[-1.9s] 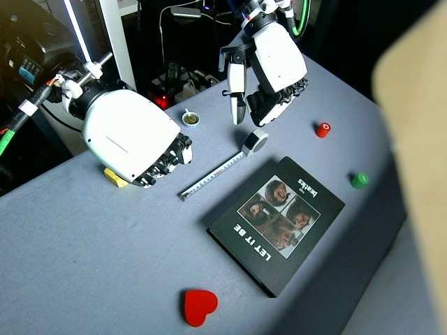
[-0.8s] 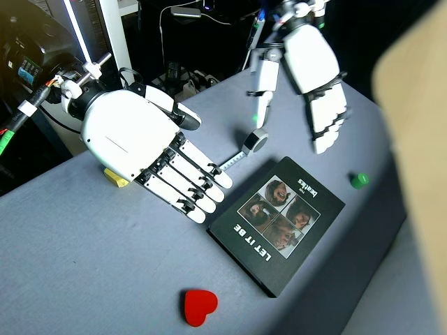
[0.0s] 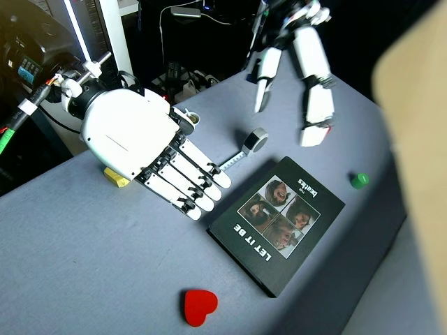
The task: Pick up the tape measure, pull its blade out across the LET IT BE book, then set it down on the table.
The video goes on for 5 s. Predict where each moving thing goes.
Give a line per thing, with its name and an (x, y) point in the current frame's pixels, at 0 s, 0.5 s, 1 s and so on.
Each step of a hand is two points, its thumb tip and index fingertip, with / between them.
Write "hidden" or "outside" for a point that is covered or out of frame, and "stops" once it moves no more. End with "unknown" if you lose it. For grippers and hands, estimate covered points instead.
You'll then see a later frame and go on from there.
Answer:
silver tape measure: (233, 160) (233, 160) (233, 160) (233, 160) (233, 160) (232, 159) (230, 157) (226, 156) (253, 157) (273, 161) (283, 164)
left robot hand: (191, 132)/(229, 186) (191, 133)/(229, 186) (191, 133)/(229, 185) (190, 132)/(229, 185) (189, 132)/(228, 184) (188, 132)/(228, 184) (188, 132)/(227, 184) (188, 132)/(227, 183) (225, 134)/(266, 169) (257, 157)/(292, 183) (273, 176)/(302, 196)
right robot hand: (258, 112)/(305, 145) (244, 119)/(275, 149) (243, 122)/(269, 151) (243, 125)/(267, 153) (246, 128)/(268, 155) (247, 129)/(265, 154) (247, 130)/(258, 149) (243, 131)/(253, 147) (270, 125)/(282, 146) (291, 128)/(305, 149) (302, 131)/(316, 152)

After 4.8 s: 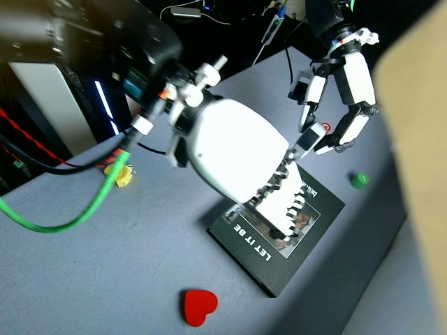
silver tape measure: (284, 163) (283, 164) (283, 165) (283, 166) (280, 167) (283, 166) (283, 166) (283, 166) (280, 165) (278, 168) (275, 172)
left robot hand: (274, 174)/(304, 195) (272, 177)/(300, 196) (271, 180)/(296, 197) (269, 183)/(292, 198) (266, 184)/(288, 196) (259, 186)/(281, 197) (261, 186)/(281, 196) (263, 186)/(279, 195) (265, 185)/(276, 195) (259, 194)/(271, 205) (249, 208)/(262, 218)

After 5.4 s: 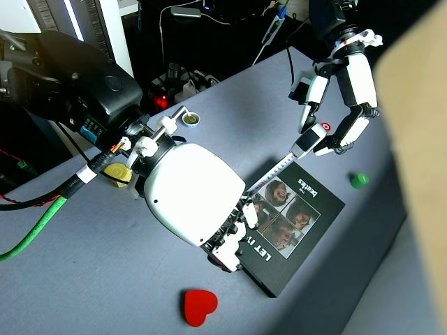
silver tape measure: (272, 174) (271, 175) (270, 176) (267, 180) (262, 186) (257, 192) (254, 194) (254, 194) (249, 192) (259, 191) (280, 194)
left robot hand: (240, 216)/(253, 227) (236, 220)/(249, 231) (231, 225)/(245, 236) (223, 234)/(237, 247) (207, 253)/(222, 268) (189, 272)/(206, 291) (179, 282)/(196, 301) (186, 273)/(203, 295) (218, 210)/(247, 302) (219, 164)/(256, 250) (208, 139)/(244, 213)
right robot hand: (301, 133)/(315, 154) (301, 133)/(315, 154) (301, 133)/(315, 154) (301, 133)/(315, 154) (302, 133)/(316, 154) (302, 133)/(317, 154) (302, 133)/(317, 154) (302, 133)/(317, 154) (300, 131)/(314, 152) (307, 132)/(321, 152) (321, 136)/(336, 155)

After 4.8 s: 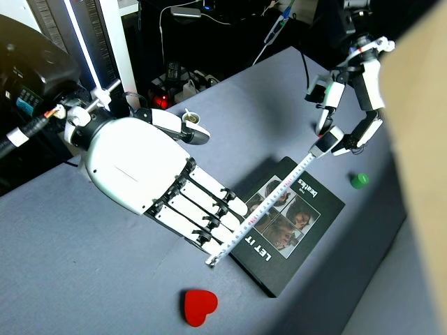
silver tape measure: (277, 193) (284, 195) (275, 193) (280, 192) (285, 192) (291, 191) (288, 191) (275, 178) (254, 166) (240, 163) (241, 170)
left robot hand: (209, 138)/(246, 212) (206, 140)/(242, 214) (205, 140)/(243, 214) (205, 140)/(243, 213) (205, 140)/(243, 213) (205, 140)/(242, 212) (205, 141)/(242, 212) (204, 143)/(241, 212) stops
right robot hand: (318, 134)/(333, 154) (325, 138)/(339, 158) (318, 141)/(330, 161) (319, 142)/(332, 161) (321, 142)/(333, 161) (322, 143)/(335, 161) (320, 143)/(333, 161) (313, 129)/(326, 149) (292, 120)/(304, 139) (276, 118)/(287, 137) (274, 123)/(287, 143)

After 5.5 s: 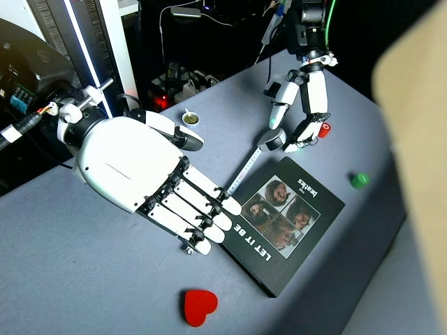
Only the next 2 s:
left robot hand: (203, 145)/(240, 212) (195, 160)/(221, 202) (187, 174)/(202, 191) (204, 177)/(218, 192) (223, 162)/(237, 176)
right robot hand: (272, 128)/(286, 150) (306, 133)/(323, 147) (340, 138)/(360, 143) (270, 130)/(294, 137) (241, 129)/(265, 137)

